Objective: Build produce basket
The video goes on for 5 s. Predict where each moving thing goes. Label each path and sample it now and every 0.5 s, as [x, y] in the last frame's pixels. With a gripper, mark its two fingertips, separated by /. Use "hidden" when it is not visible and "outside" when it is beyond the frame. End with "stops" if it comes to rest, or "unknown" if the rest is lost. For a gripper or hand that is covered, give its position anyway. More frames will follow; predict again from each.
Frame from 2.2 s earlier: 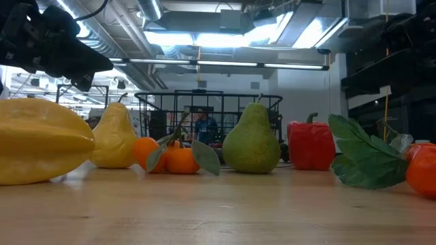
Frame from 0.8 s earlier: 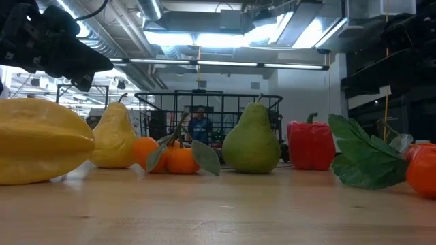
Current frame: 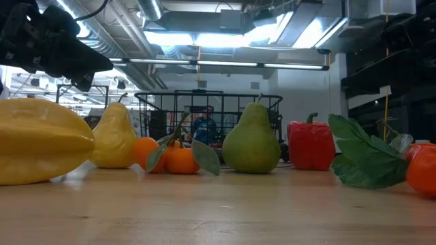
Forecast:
robot's left gripper: [110, 64]/[108, 62] [110, 64]/[108, 62] [110, 64]/[108, 62] [110, 64]/[108, 62] [110, 64]/[108, 62] [110, 64]/[108, 62] [115, 68]/[114, 67] [113, 18]/[112, 15] [120, 34]/[119, 30] [122, 37]/[121, 34] [122, 38]/[121, 35]
robot's right gripper: [336, 75]/[327, 77] [336, 75]/[327, 77] [336, 75]/[327, 77] [336, 75]/[327, 77] [336, 75]/[327, 77] [336, 75]/[327, 77] [331, 71]/[324, 74] [331, 14]/[325, 22] [320, 22]/[318, 32] [333, 92]/[336, 96] [344, 118]/[348, 120]

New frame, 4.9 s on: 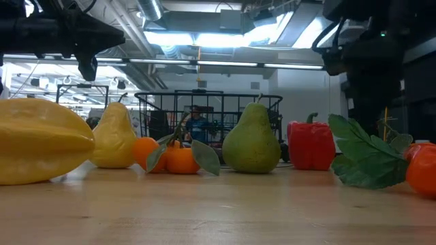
tangerine pair with leaves: [403, 155] [403, 155] [403, 155] [406, 156] [407, 156] [407, 156] [407, 156] [407, 156] [407, 158] [401, 151] [345, 89]
robot's right gripper: [343, 117]/[347, 119] [361, 117]/[363, 119] [369, 133]/[371, 134] [374, 136]/[375, 136] [377, 135]/[380, 134] [374, 112]/[378, 111] [382, 117]/[387, 116] [377, 122]/[383, 121] [388, 132]/[393, 130] [381, 129]/[381, 129] [322, 64]/[322, 64]

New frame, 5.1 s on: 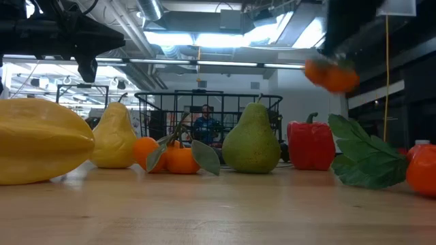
tangerine pair with leaves: [332, 73] [266, 3] [250, 16] [234, 28] [230, 34] [227, 39] [219, 63] [208, 99] [197, 135] [192, 149] [192, 149]
robot's right gripper: [308, 45]/[308, 45] outside outside [229, 8]/[229, 8] [229, 10]/[229, 10] [226, 12]/[226, 12] [211, 16]/[211, 16] [207, 21]/[212, 23] [247, 42]/[251, 42] [300, 67]/[303, 69] [299, 99]/[301, 102]

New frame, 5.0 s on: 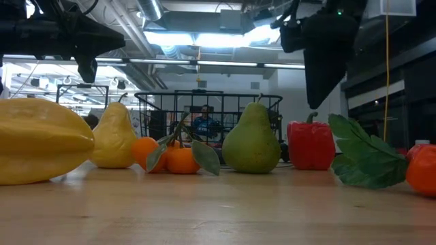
red bell pepper: [311, 144] [311, 144] [311, 144] [311, 144] [311, 144] [311, 144] [296, 121] [282, 97] [247, 47] [231, 28] [237, 33]
green pear: [251, 140] [251, 140] [251, 140] [251, 140] [251, 140] [251, 140] [247, 140] [242, 139] [239, 139] [243, 139] [245, 140]
robot's left gripper: [122, 41]/[121, 38] [122, 41]/[121, 38] [120, 46]/[119, 43] [110, 82]/[109, 79] [102, 71]/[100, 68] [103, 66]/[101, 63] [103, 66]/[101, 63] [103, 66]/[101, 63] [107, 68]/[105, 65] stops
robot's right gripper: [299, 99]/[301, 102] [293, 107]/[297, 108] [293, 107]/[297, 109] [293, 107]/[297, 109] [293, 107]/[298, 109] [296, 108]/[298, 109] [295, 118]/[295, 118] [284, 88]/[284, 88] [244, 15]/[244, 15] outside [240, 11]/[240, 11]

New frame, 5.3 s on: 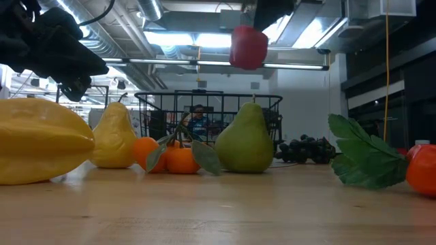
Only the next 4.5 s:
red bell pepper: [249, 47] [247, 46] [245, 44] [245, 44] [245, 44] [245, 57] [233, 144] hidden hidden hidden
robot's right gripper: [248, 26]/[248, 27] [247, 25]/[247, 26] [245, 24]/[245, 25] [244, 24]/[244, 24] [244, 24]/[244, 24] [243, 24]/[245, 25] [243, 27]/[246, 29] [295, 46]/[297, 43] [312, 72]/[316, 69] [296, 123]/[295, 123]

